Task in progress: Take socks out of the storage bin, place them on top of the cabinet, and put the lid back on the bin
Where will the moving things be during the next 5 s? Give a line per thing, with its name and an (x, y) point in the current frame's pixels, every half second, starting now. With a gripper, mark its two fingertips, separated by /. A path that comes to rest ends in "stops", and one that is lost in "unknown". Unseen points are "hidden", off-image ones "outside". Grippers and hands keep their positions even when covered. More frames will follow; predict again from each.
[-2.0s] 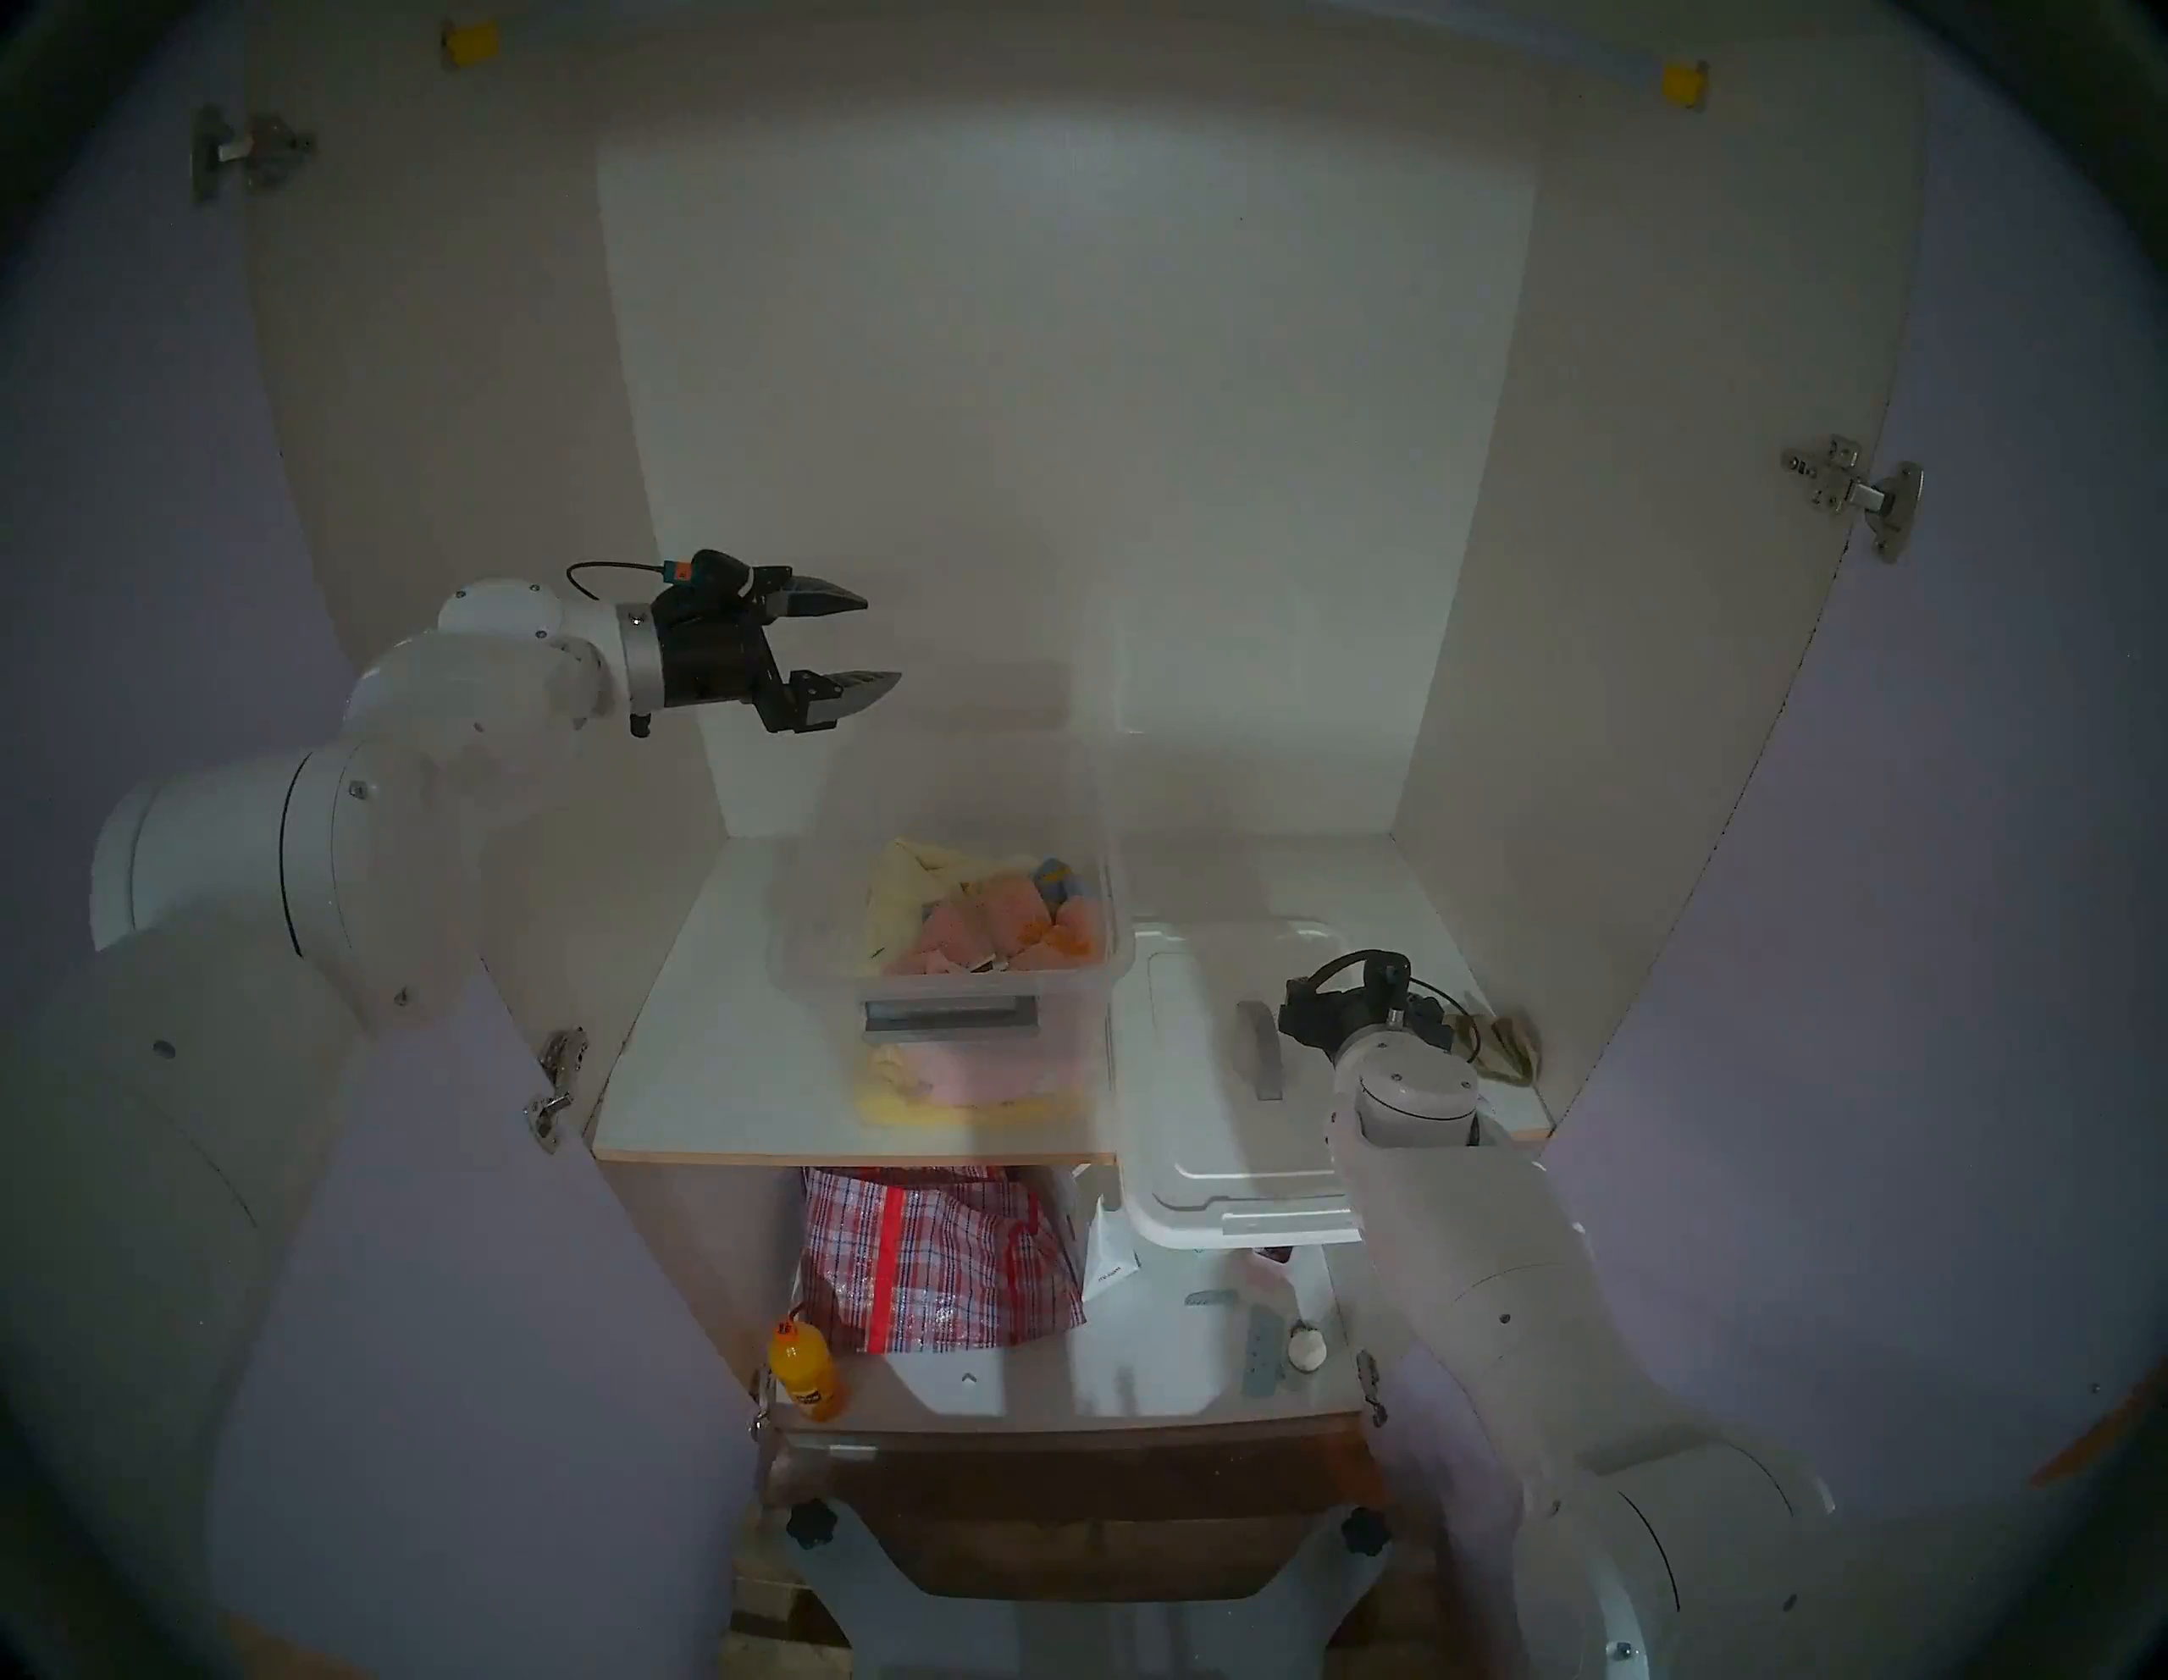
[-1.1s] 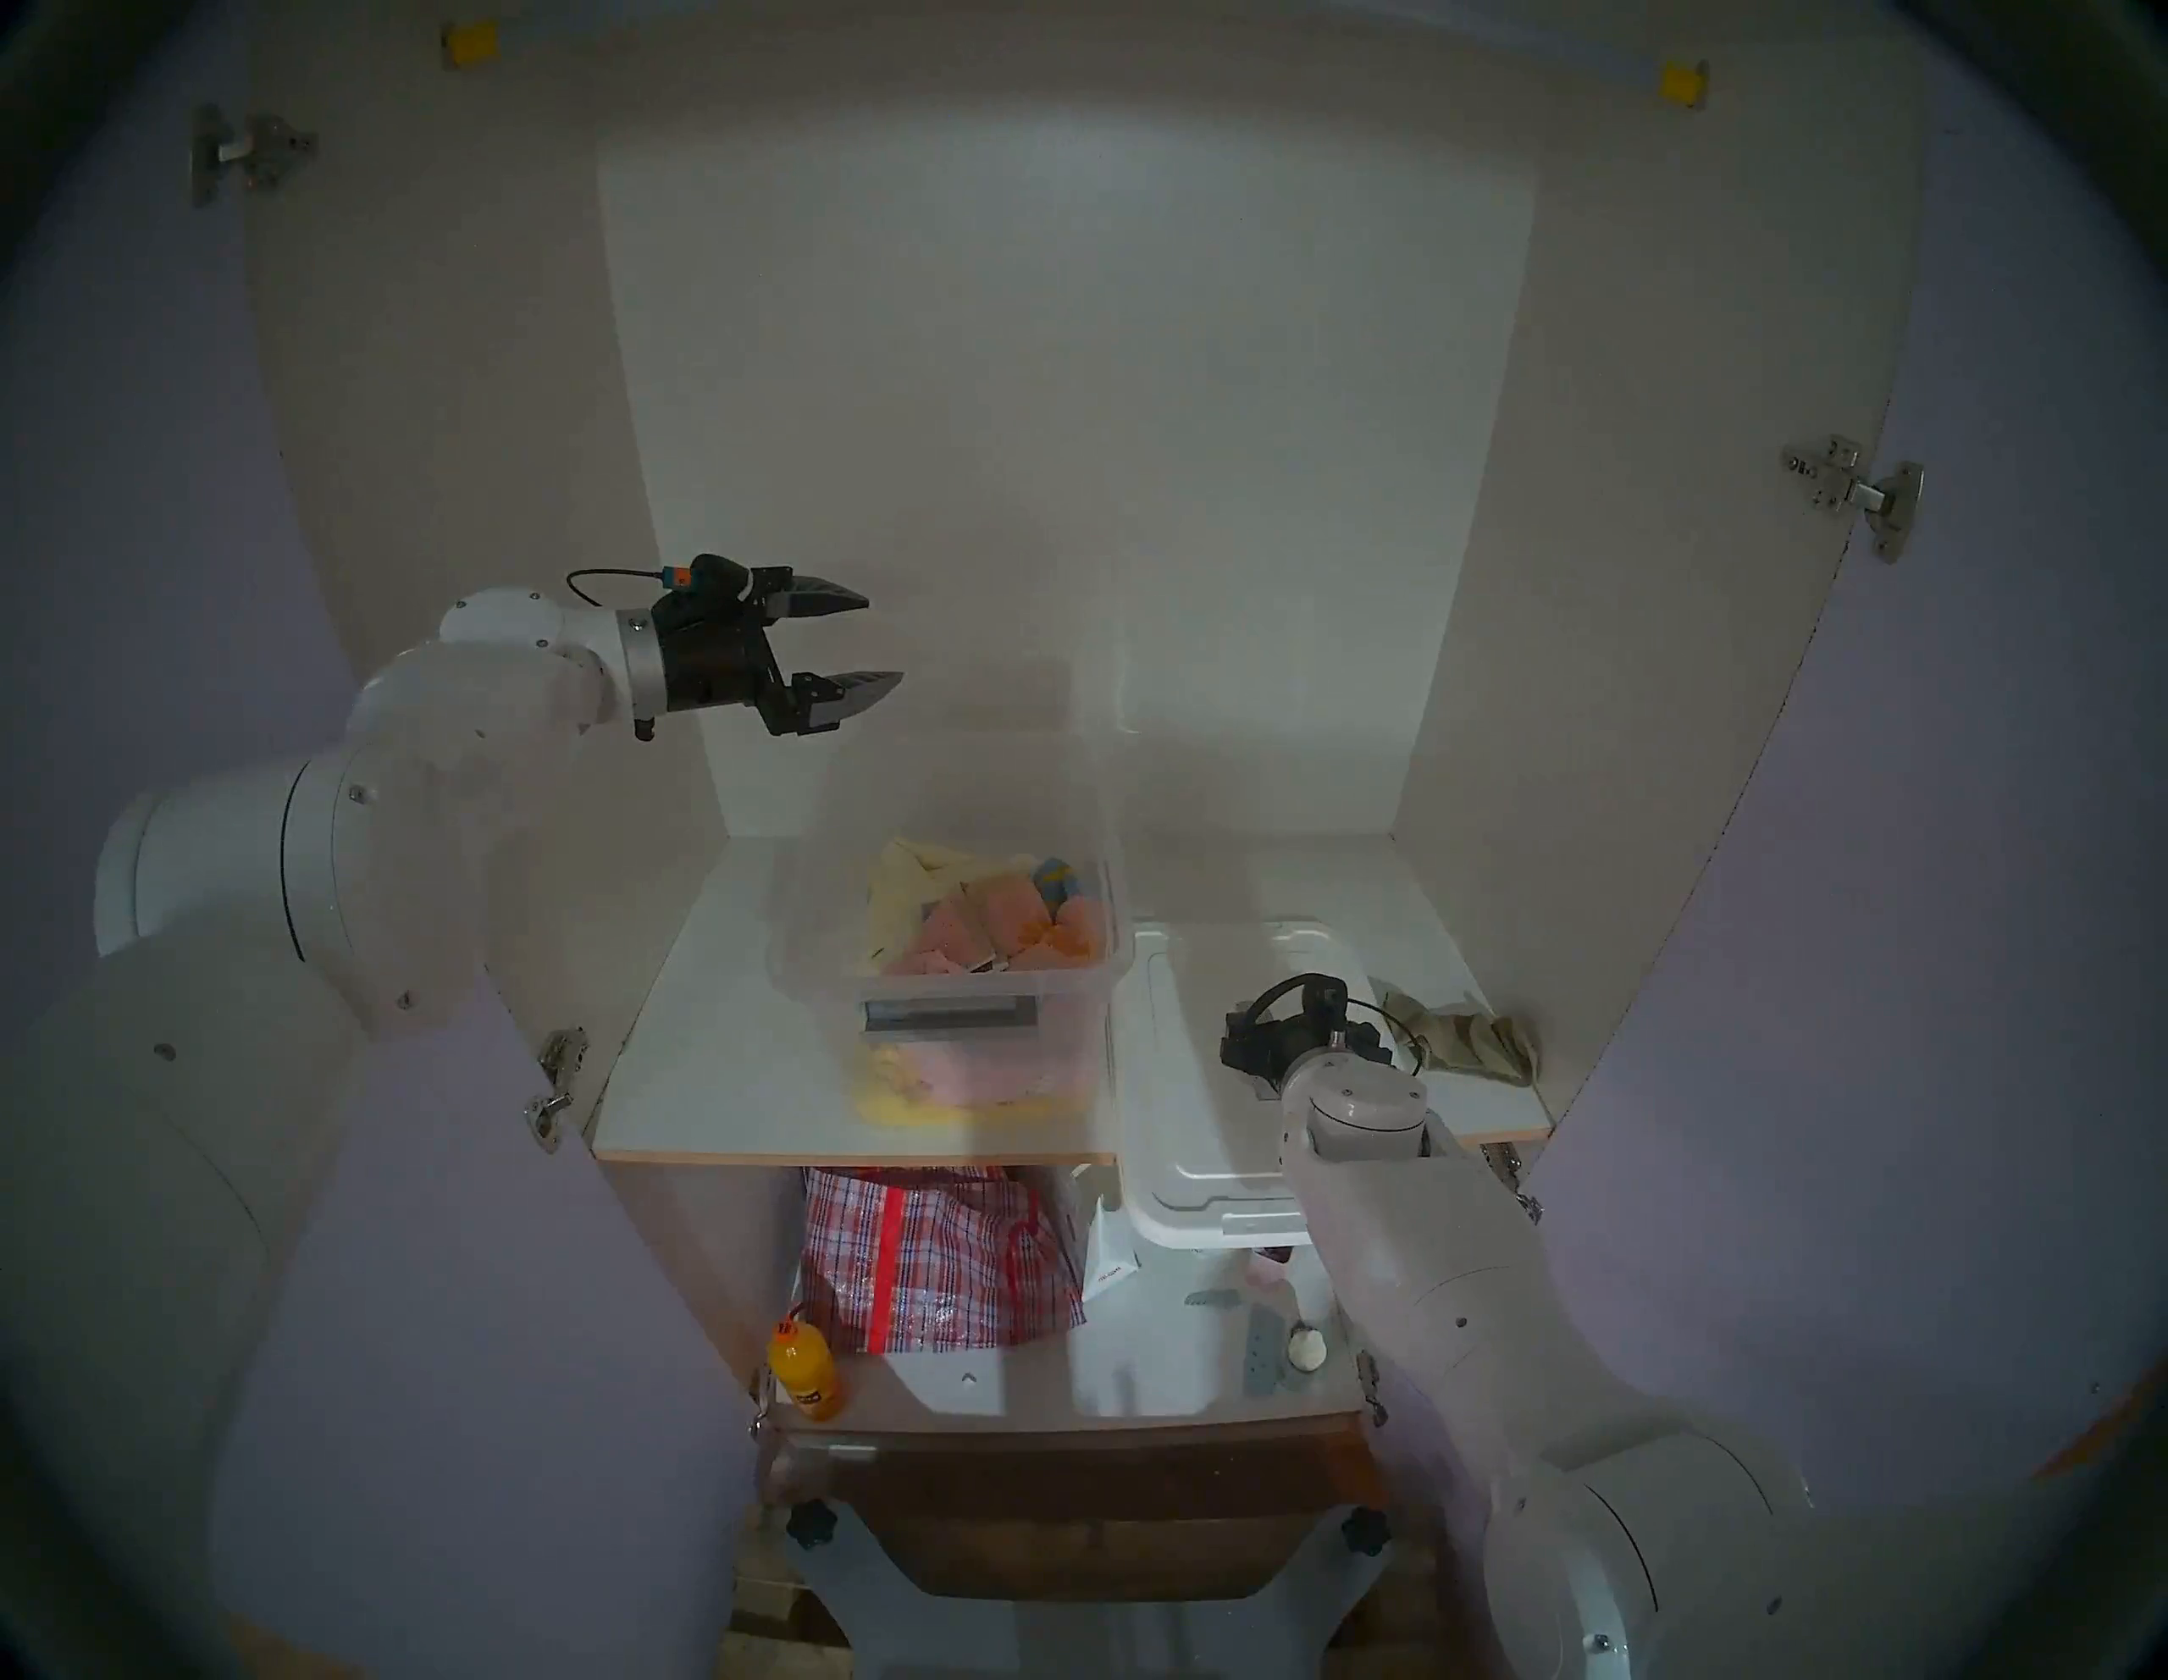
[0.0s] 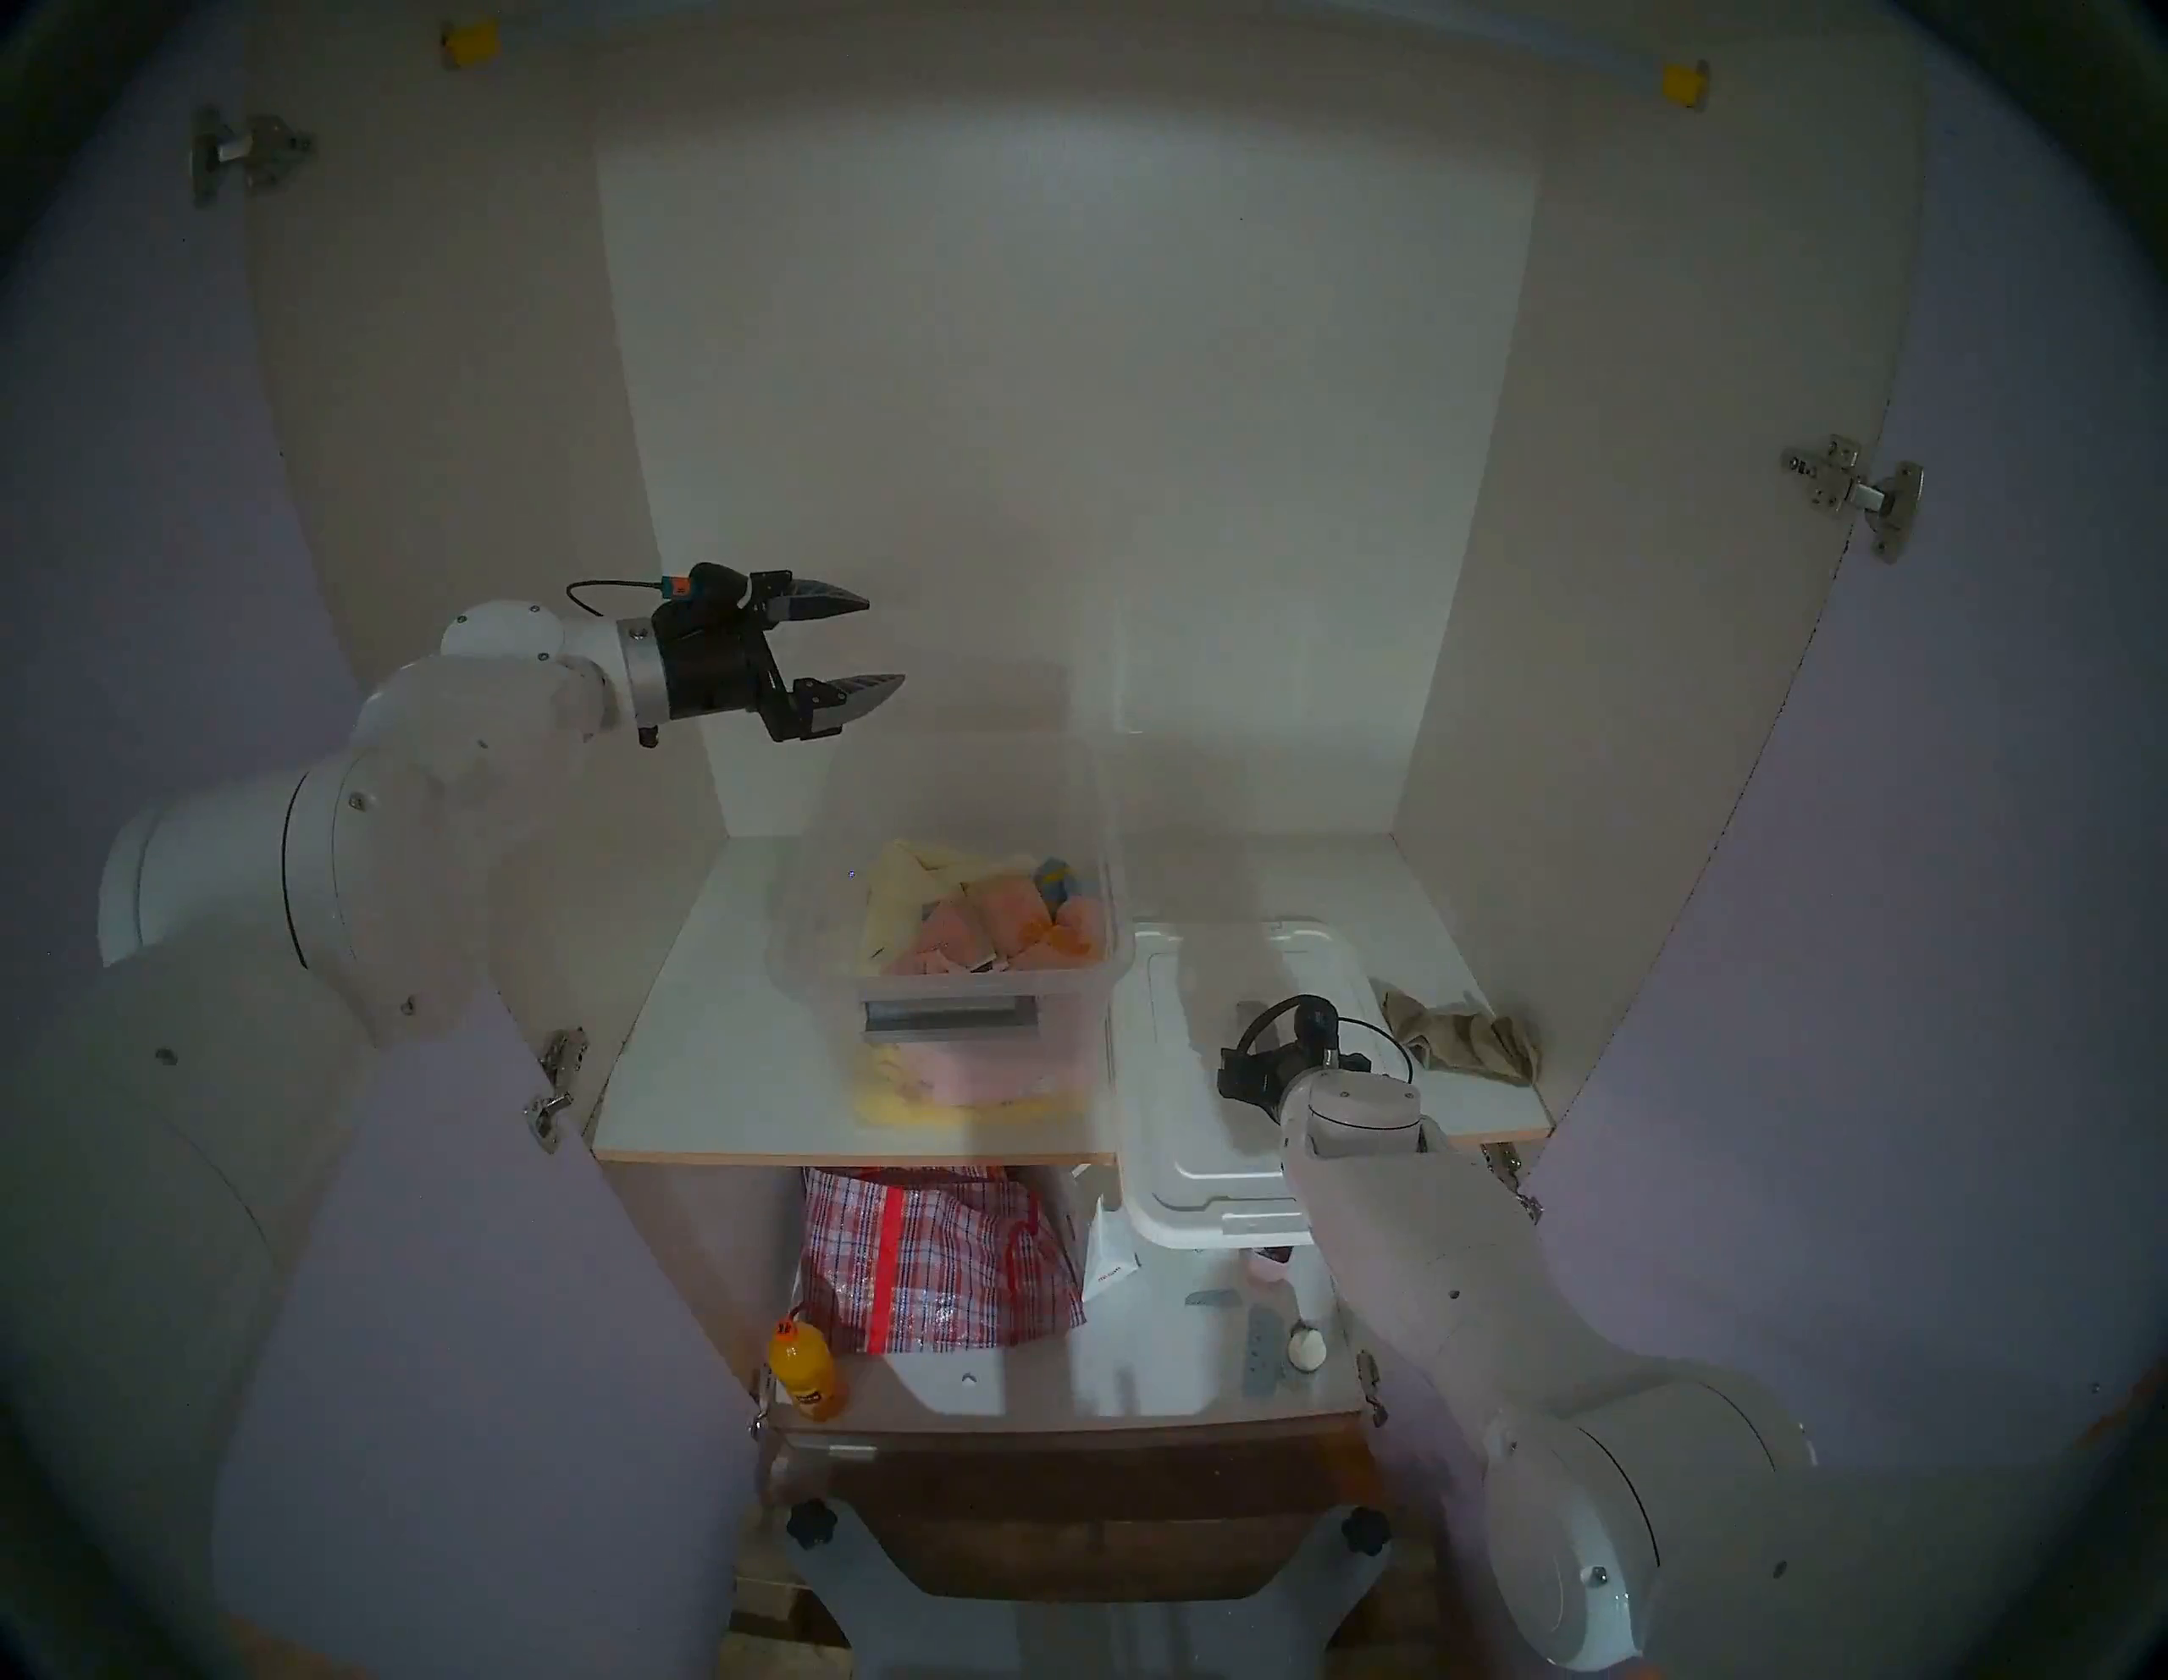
white plastic lid with grey handle: (1253, 1077) (1267, 1070) (1288, 1043) (1306, 986) (1305, 922) (1310, 868) (1304, 829) (1253, 803) (1168, 798) (1060, 806) (1016, 837)
robot's right gripper: (1307, 1062)/(1234, 1058) (1280, 1054)/(1271, 1053) (1307, 1024)/(1297, 1022) (1321, 967)/(1311, 966) (1325, 898)/(1315, 896) (1341, 847)/(1332, 844) (1360, 800)/(1350, 797) (1301, 774)/(1292, 771) (1174, 755)/(1165, 753) (1076, 774)/(1066, 772) (1030, 799)/(1021, 798)

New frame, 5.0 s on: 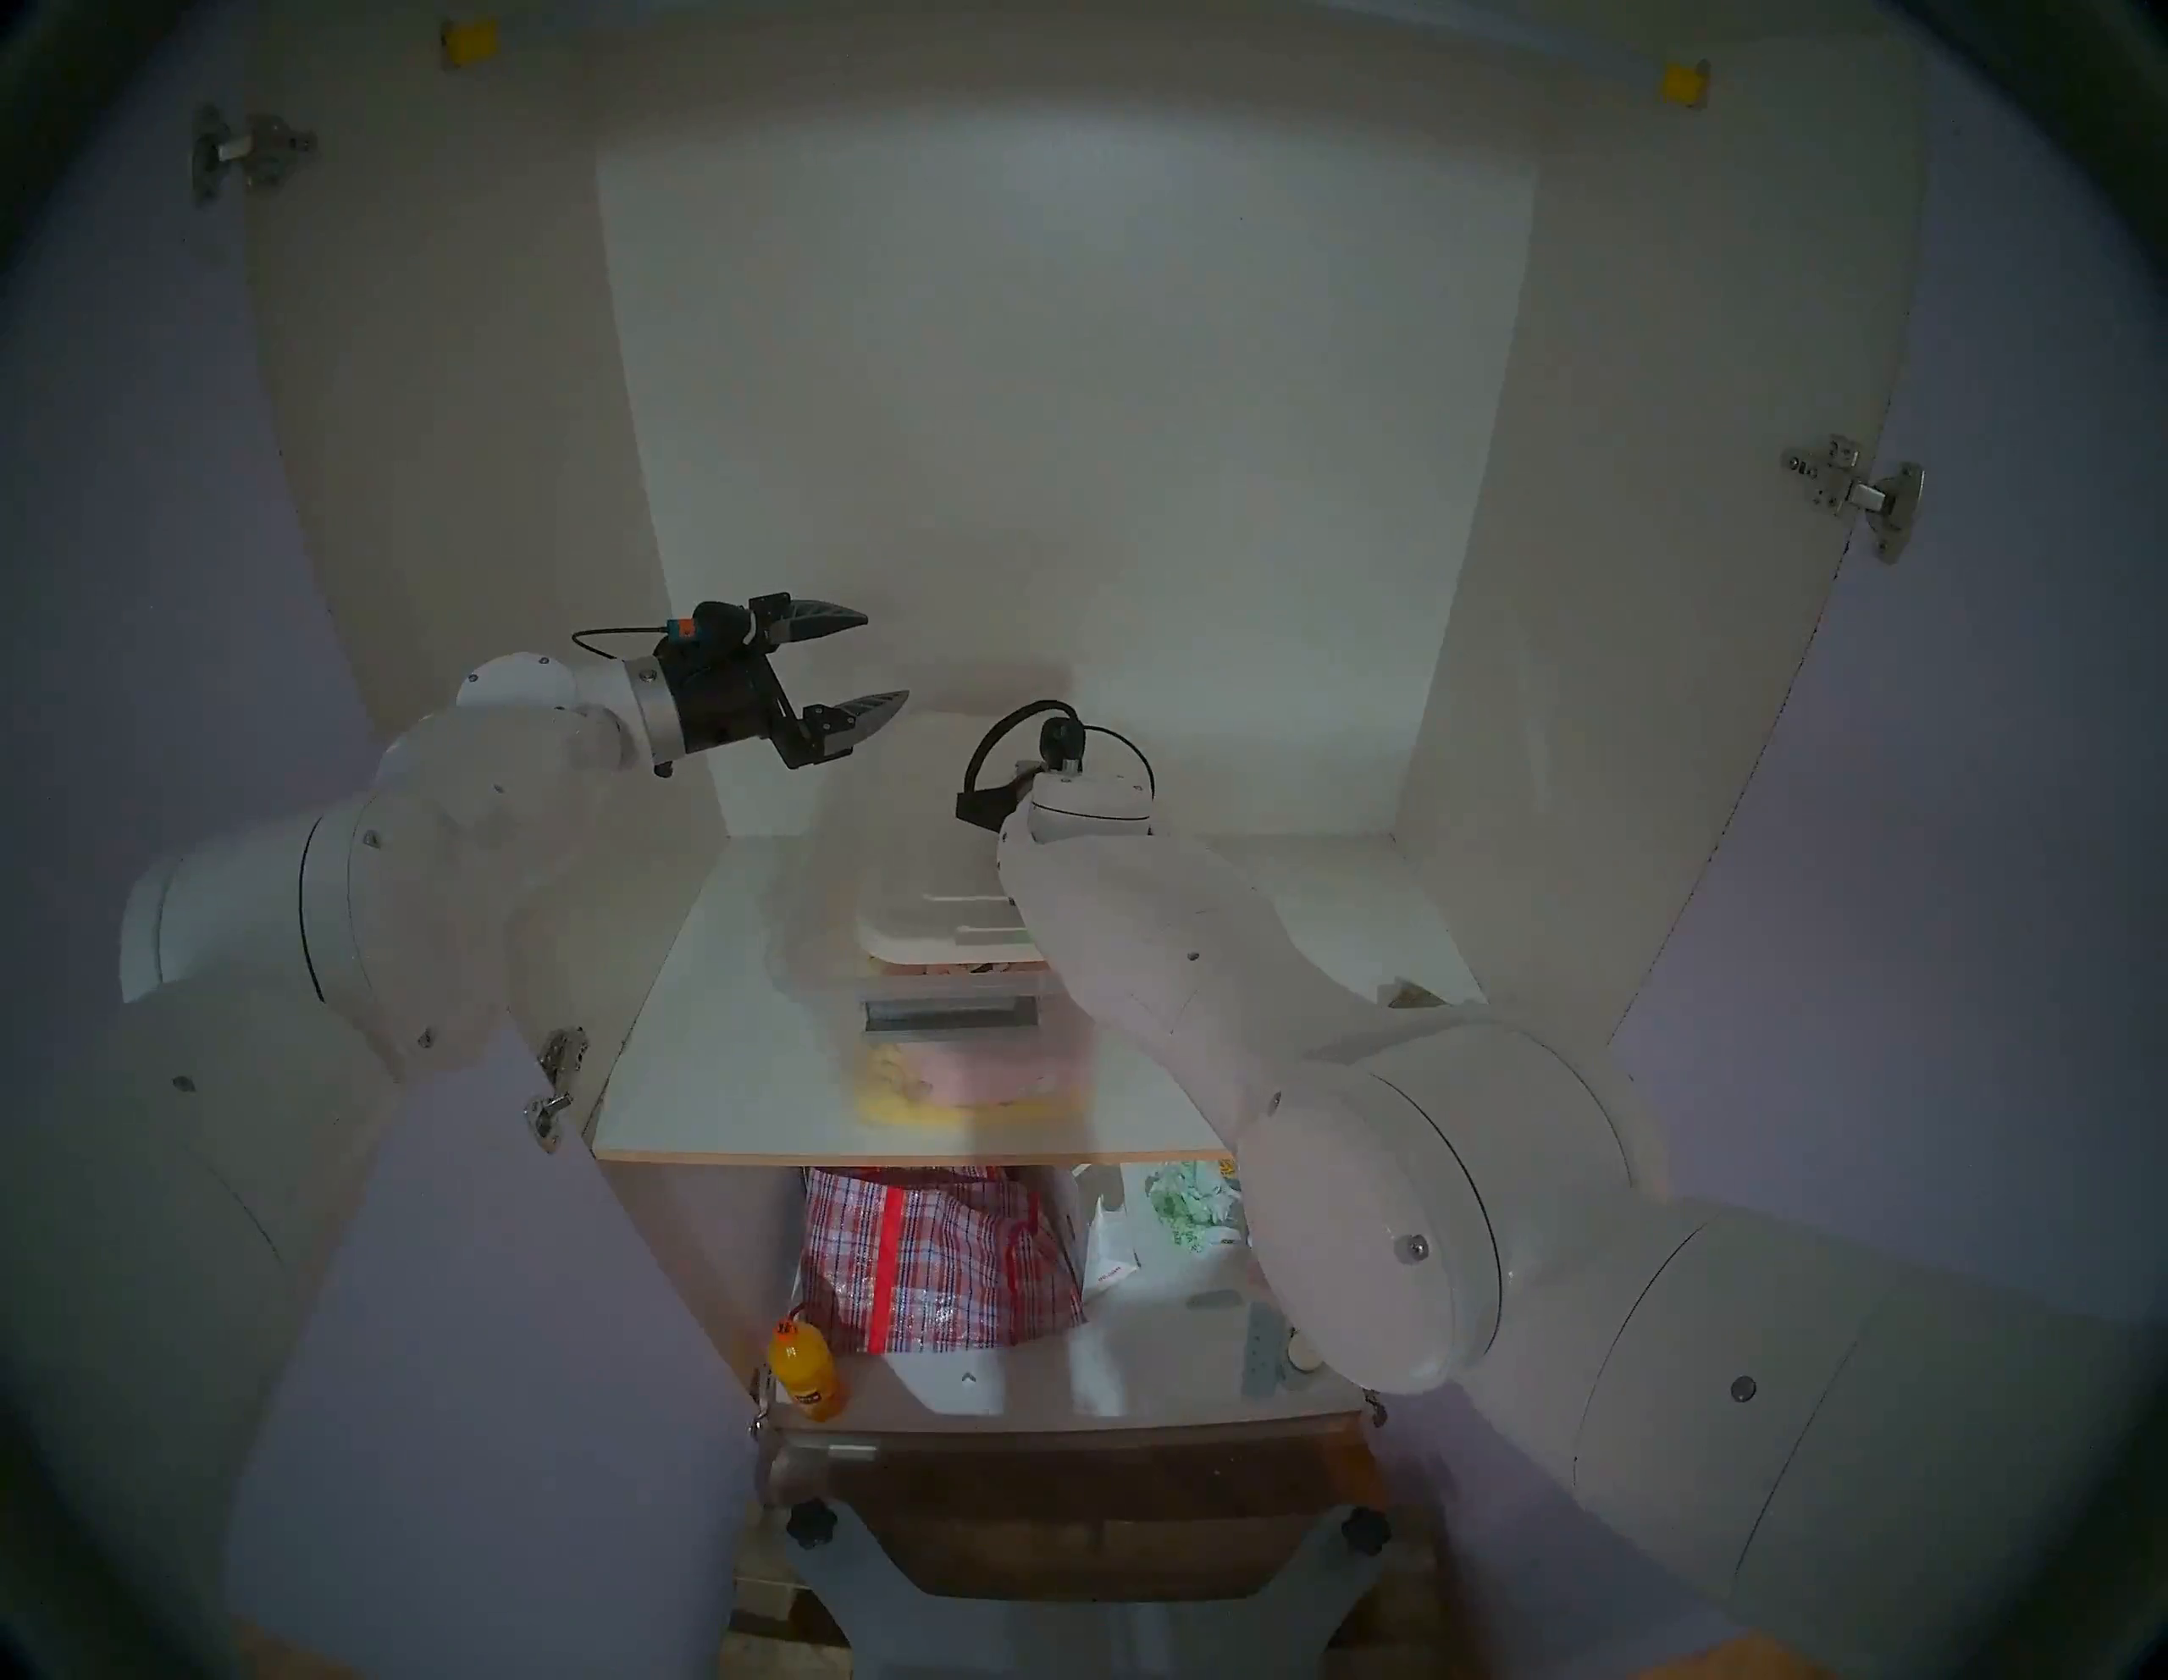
robot's left gripper: (863, 616)/(904, 686) (864, 631)/(905, 701) stops
robot's right gripper: (1030, 799)/(1021, 798) (986, 809)/(976, 808) (985, 808)/(976, 808) (987, 809)/(977, 809) (986, 809)/(976, 809) (1018, 797)/(933, 798) (1017, 787)/(932, 789) (1019, 803)/(934, 806) (1016, 823)/(944, 825) (990, 829)/(970, 830) (1004, 826)/(948, 827)

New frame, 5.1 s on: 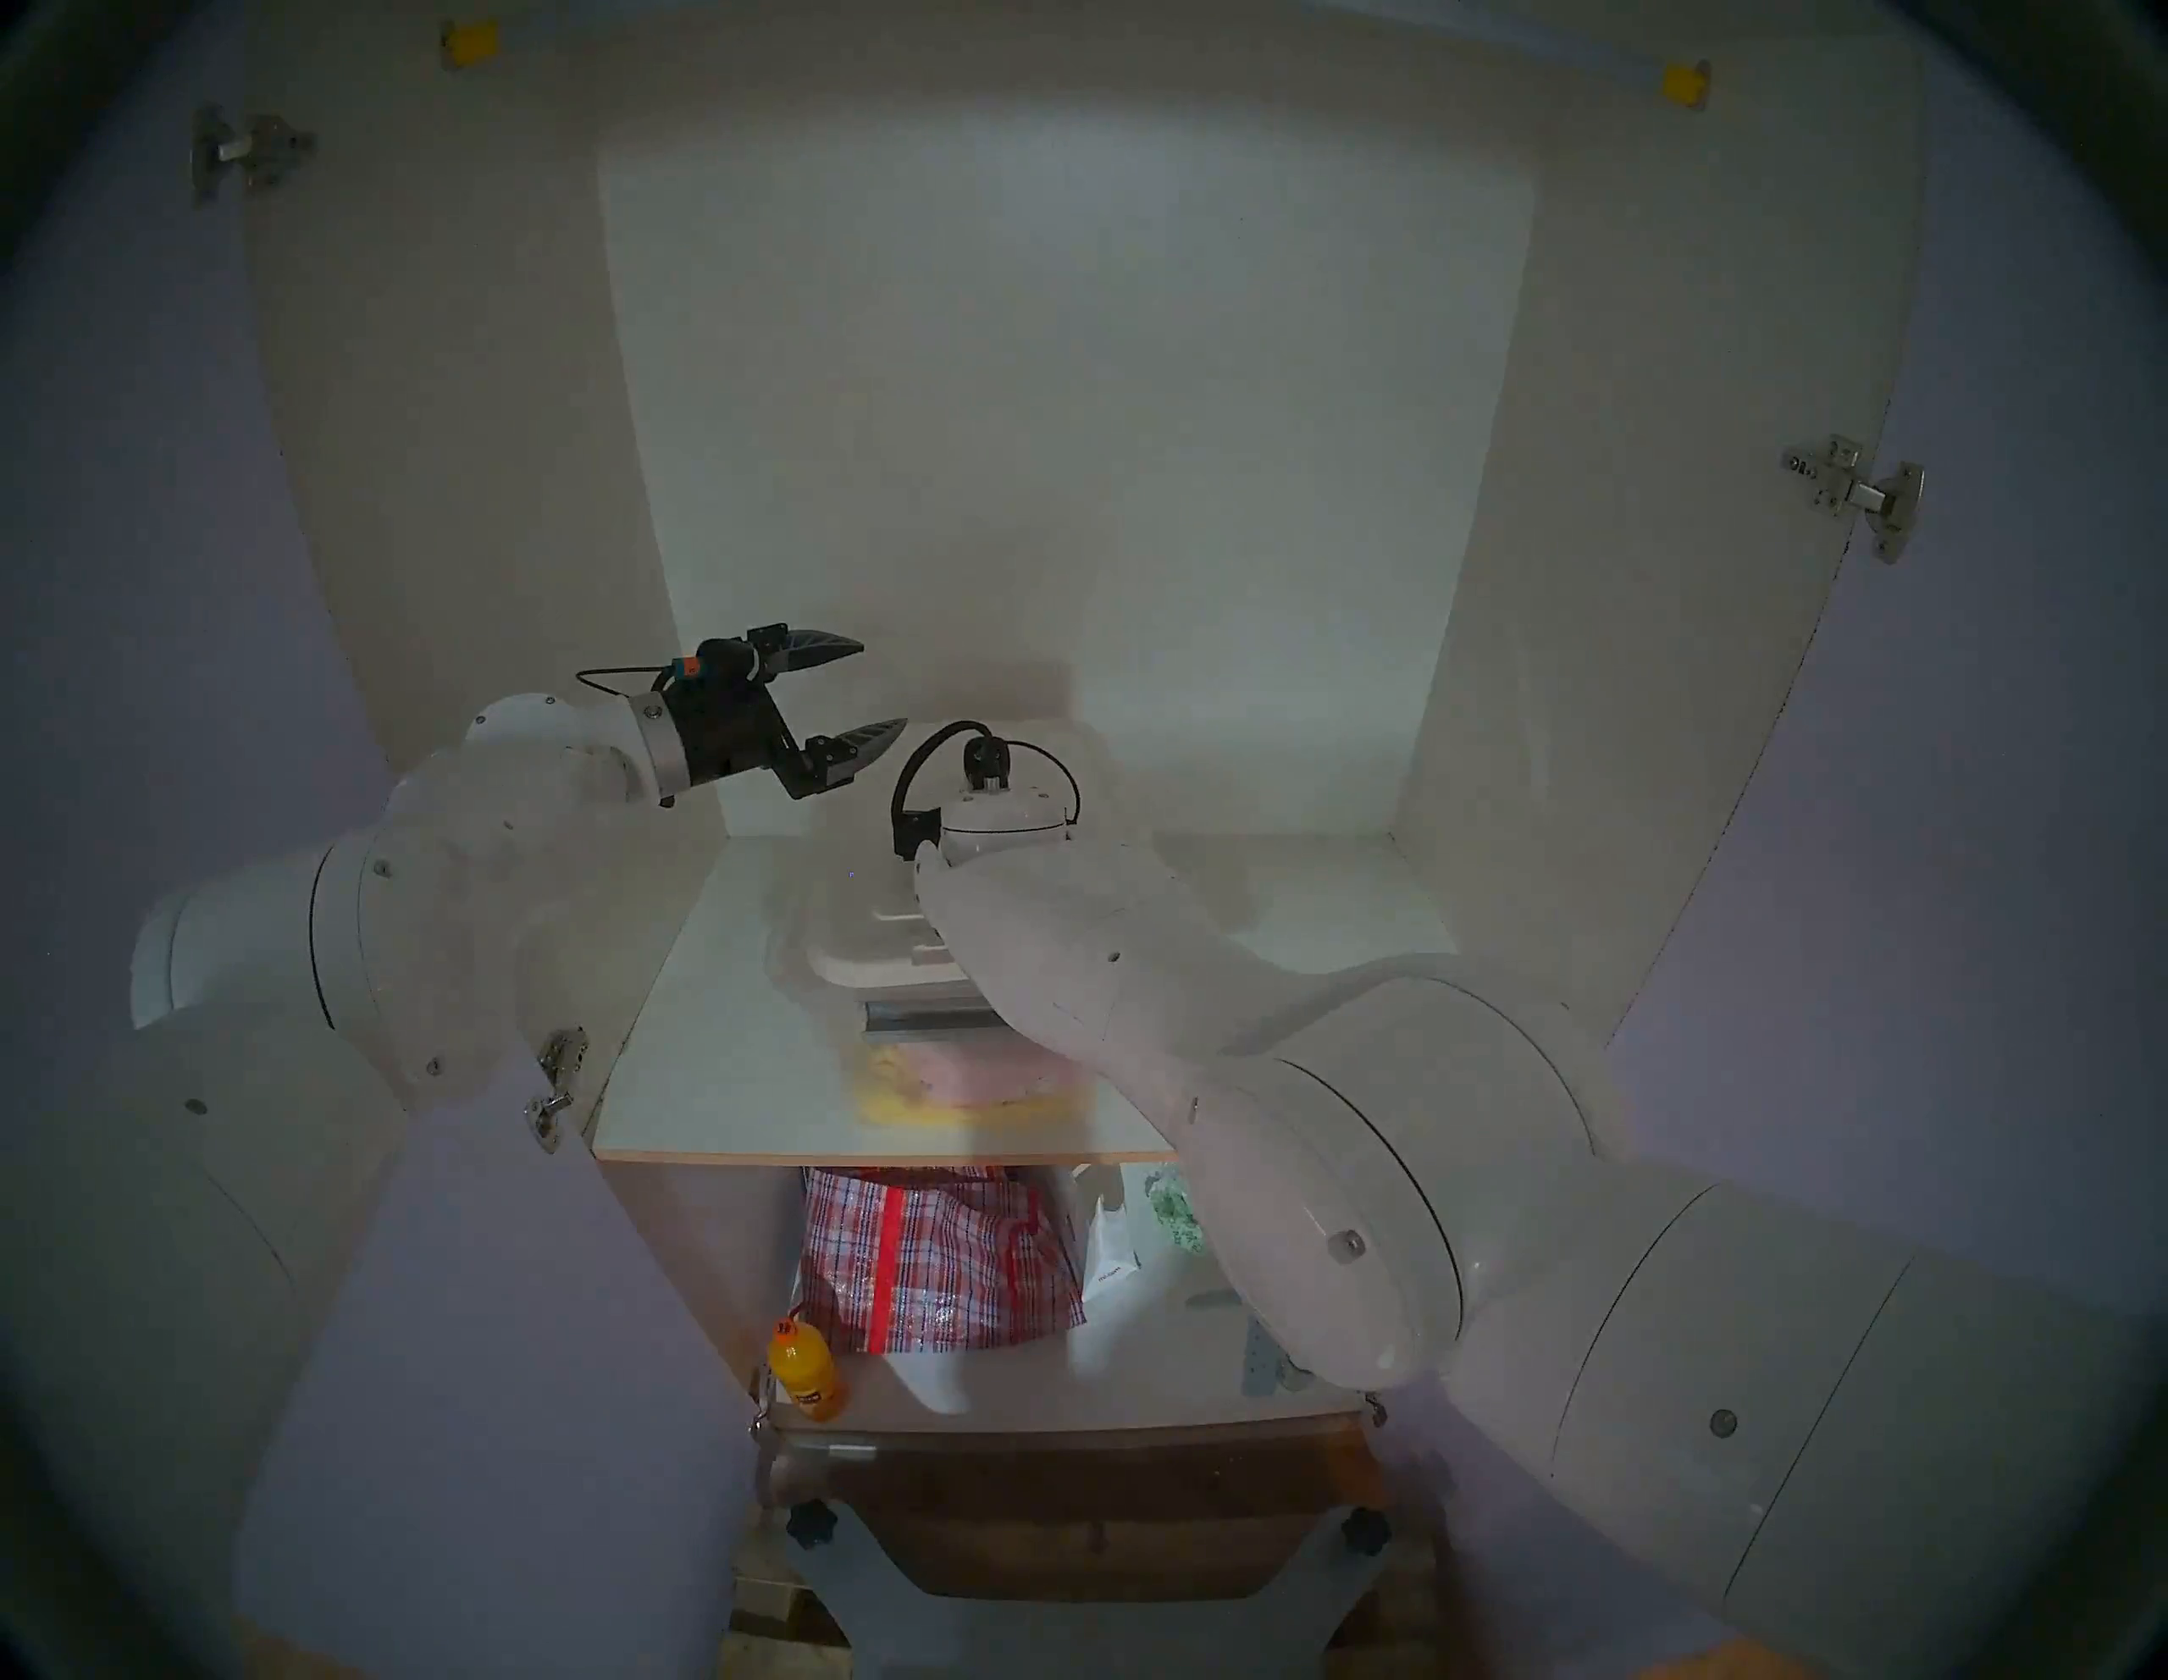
robot's left gripper: (859, 643)/(902, 714) (857, 636)/(901, 707) (857, 616)/(902, 687) (859, 600)/(906, 671) (860, 588)/(909, 660) (860, 583)/(910, 655) (862, 583)/(912, 654) (949, 659)/(995, 729) (1001, 669)/(1048, 740) (944, 673)/(988, 744) (966, 733)/(1001, 804)
robot's right gripper: (1015, 821)/(932, 823) (1009, 792)/(925, 797) (1011, 756)/(925, 763) (1084, 746)/(1001, 752) (1227, 736)/(1146, 738) (1271, 738)/(1192, 730) (1276, 737)/(1199, 721) (1272, 731)/(1196, 710) (1264, 728)/(1191, 702) stops

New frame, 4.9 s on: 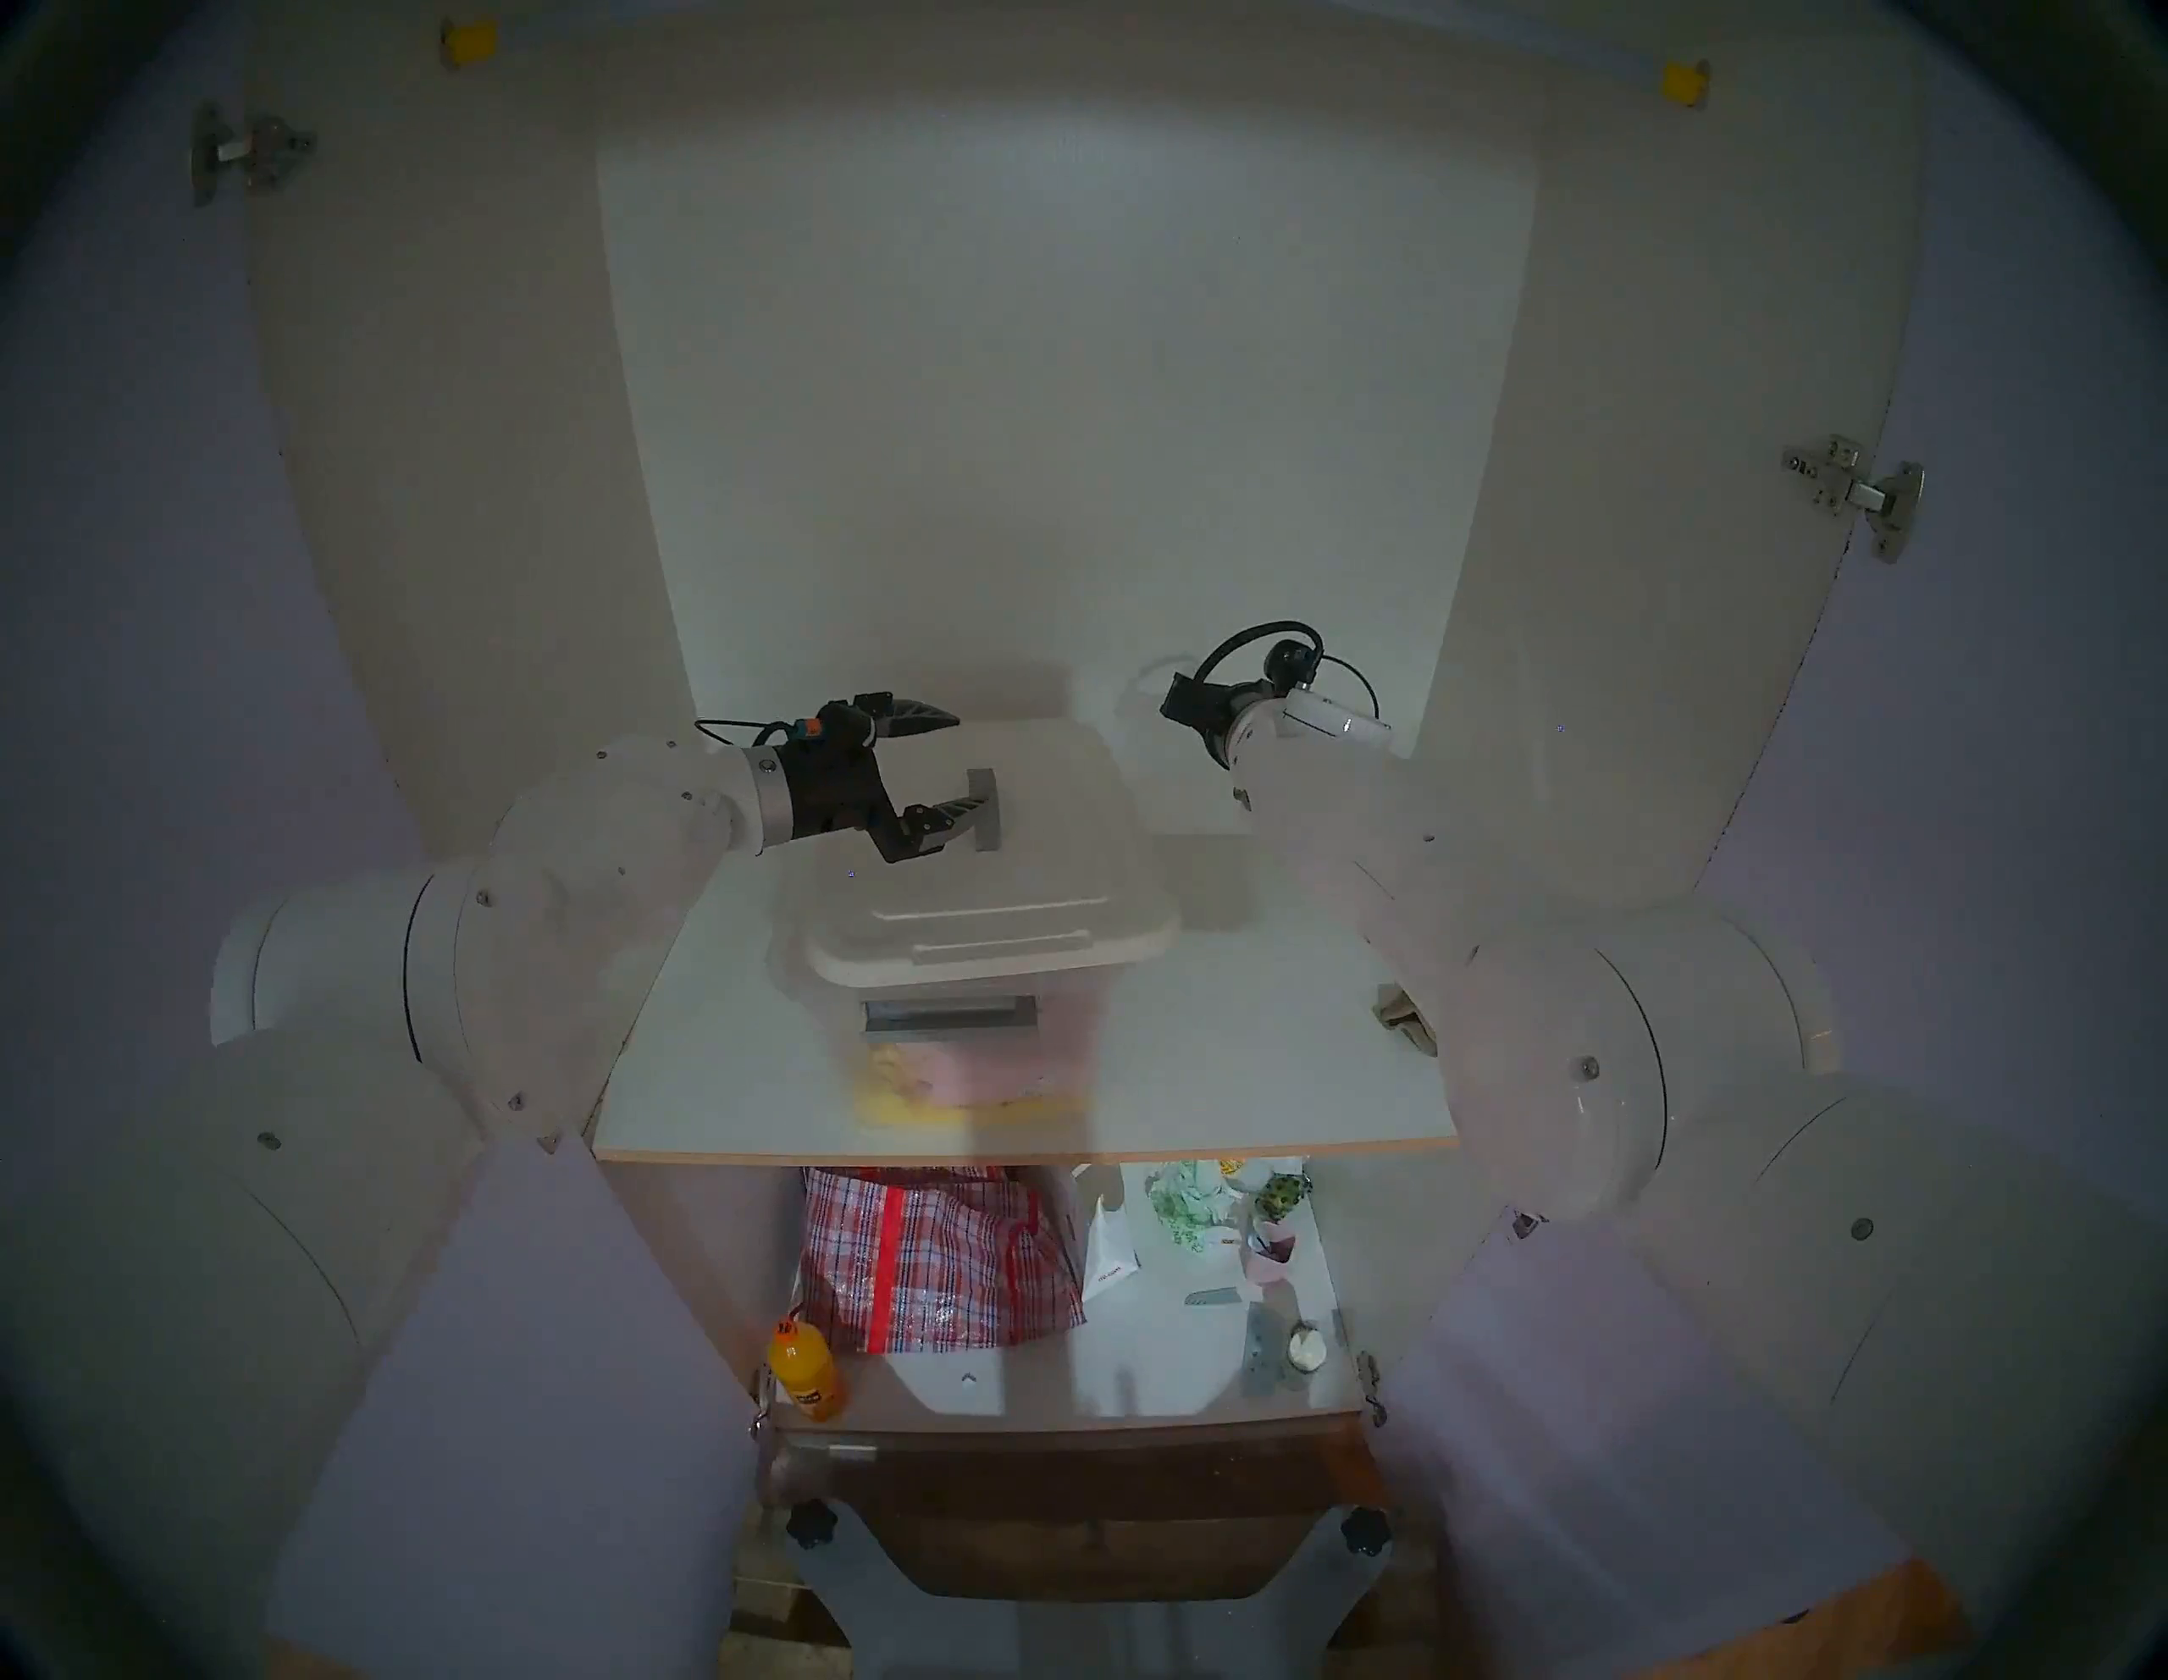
white plastic lid with grey handle: (986, 847) (986, 847) (986, 847) (986, 847) (986, 847) (999, 830) (952, 837) stops
robot's left gripper: (958, 722)/(995, 794) (974, 735)/(1009, 801) (941, 773)/(990, 808) (955, 806)/(1013, 819) (936, 823)/(1003, 827) (962, 837)/(965, 837) (891, 855)/(895, 856) (843, 839)/(846, 840) (800, 808)/(877, 825) (887, 791)/(963, 788) (928, 812)/(1002, 823)

